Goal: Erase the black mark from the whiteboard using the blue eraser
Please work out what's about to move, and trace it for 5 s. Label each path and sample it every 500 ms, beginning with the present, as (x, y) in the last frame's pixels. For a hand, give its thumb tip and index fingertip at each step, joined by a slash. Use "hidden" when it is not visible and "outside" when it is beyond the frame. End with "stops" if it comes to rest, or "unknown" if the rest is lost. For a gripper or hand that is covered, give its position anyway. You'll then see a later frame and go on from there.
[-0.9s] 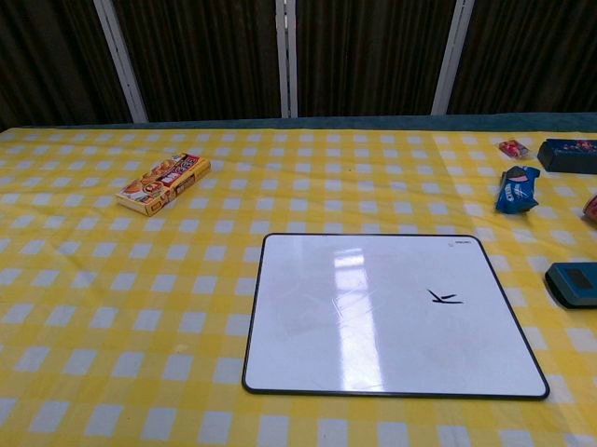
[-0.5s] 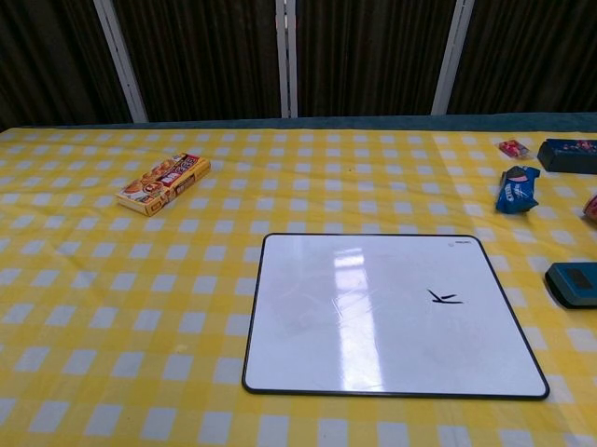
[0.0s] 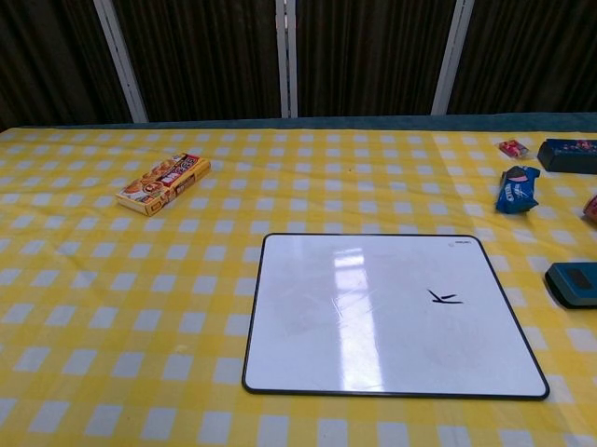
blue whiteboard eraser: (595, 285) (595, 285) (593, 283) (573, 268) (508, 255) (462, 270) (460, 296) (461, 291) (475, 274) (471, 313) (483, 292)
five-fingered robot hand: outside (595, 305)/(590, 239) (595, 301)/(589, 253) (585, 285)/(570, 249) (524, 271)/(503, 238) (475, 284)/(460, 258) (474, 313)/(467, 291) (476, 308)/(467, 284) (488, 292)/(482, 270) (486, 332)/(480, 310) (501, 312)/(492, 288)

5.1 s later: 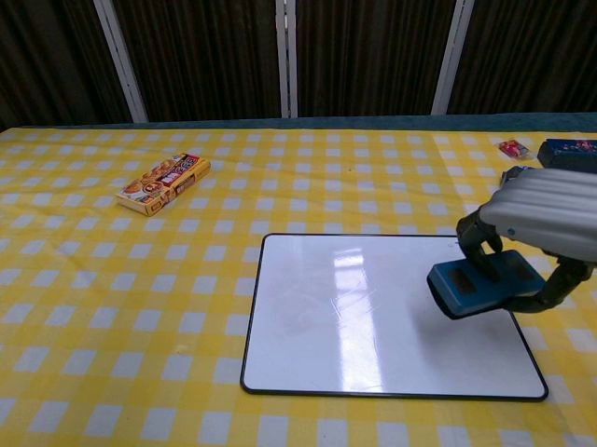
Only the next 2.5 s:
blue whiteboard eraser: (487, 284) (595, 248) (590, 279) stops
five-fingered robot hand: (506, 304)/(495, 279) (595, 264)/(595, 239) (595, 293)/(548, 213) outside outside outside

